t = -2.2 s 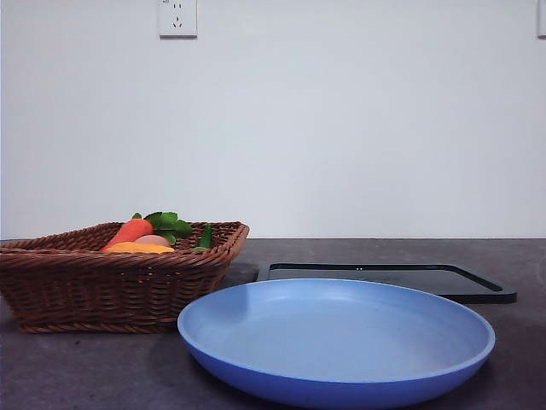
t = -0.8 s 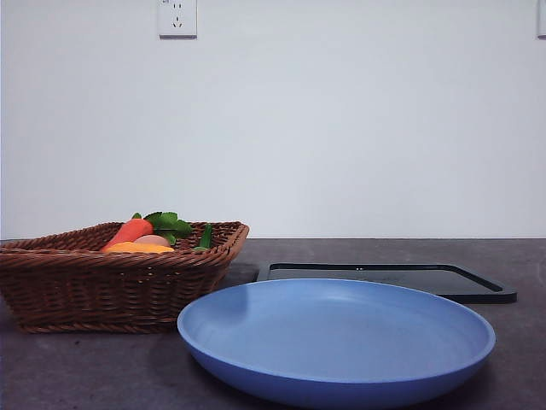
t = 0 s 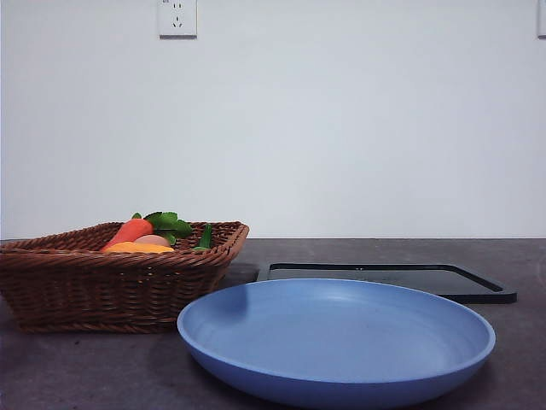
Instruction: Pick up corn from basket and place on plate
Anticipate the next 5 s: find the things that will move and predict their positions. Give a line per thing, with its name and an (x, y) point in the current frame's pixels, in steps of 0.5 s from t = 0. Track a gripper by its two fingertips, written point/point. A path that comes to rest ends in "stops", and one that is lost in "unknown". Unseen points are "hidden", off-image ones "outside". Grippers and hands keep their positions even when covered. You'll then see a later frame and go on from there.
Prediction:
blue plate: (336, 342) (336, 342) (336, 342) (336, 342) (328, 349) (380, 287) (427, 138) (456, 76) (456, 73) (456, 74) (388, 123)
orange-yellow corn cob: (138, 263) (138, 263) (138, 263) (138, 263) (138, 263) (138, 263) (134, 263) (134, 263) (131, 264) (125, 245) (166, 110)
left gripper: outside outside outside outside outside outside (27, 131)/(73, 101) (70, 227)/(154, 205) (95, 265)/(172, 256) (97, 246)/(165, 250) (135, 115)/(207, 112)
right gripper: outside (474, 145)/(517, 182) (415, 281)/(458, 304) (416, 307)/(444, 311) (426, 327)/(444, 323) (457, 235)/(475, 233) outside outside outside outside (434, 145)/(447, 147)

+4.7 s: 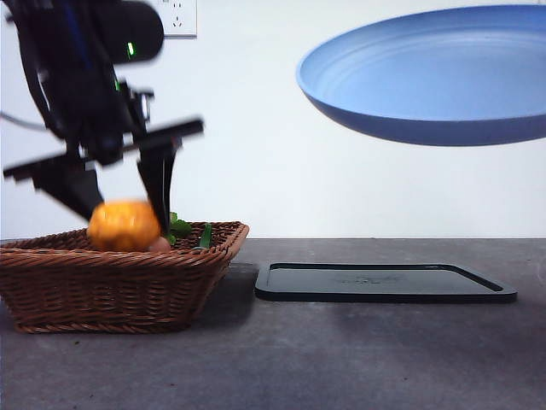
blue plate: (456, 75) (348, 153) (322, 178) (315, 188) (329, 189) (356, 204) (367, 264) stops
orange-yellow corn cob: (125, 226) (192, 41) (254, 127) (290, 163) (341, 174) (377, 196) (382, 257) stops
left gripper: (99, 222)/(165, 236) (158, 53)/(233, 39) (219, 136)/(298, 132) (254, 159)/(331, 141) outside outside outside outside outside outside outside
right gripper: outside (434, 146)/(447, 147) (410, 175)/(421, 177) (404, 188)/(414, 190) (417, 184)/(427, 186) (435, 198)/(443, 202) (437, 258)/(446, 263) (431, 246)/(450, 265) (468, 110)/(503, 135) outside outside

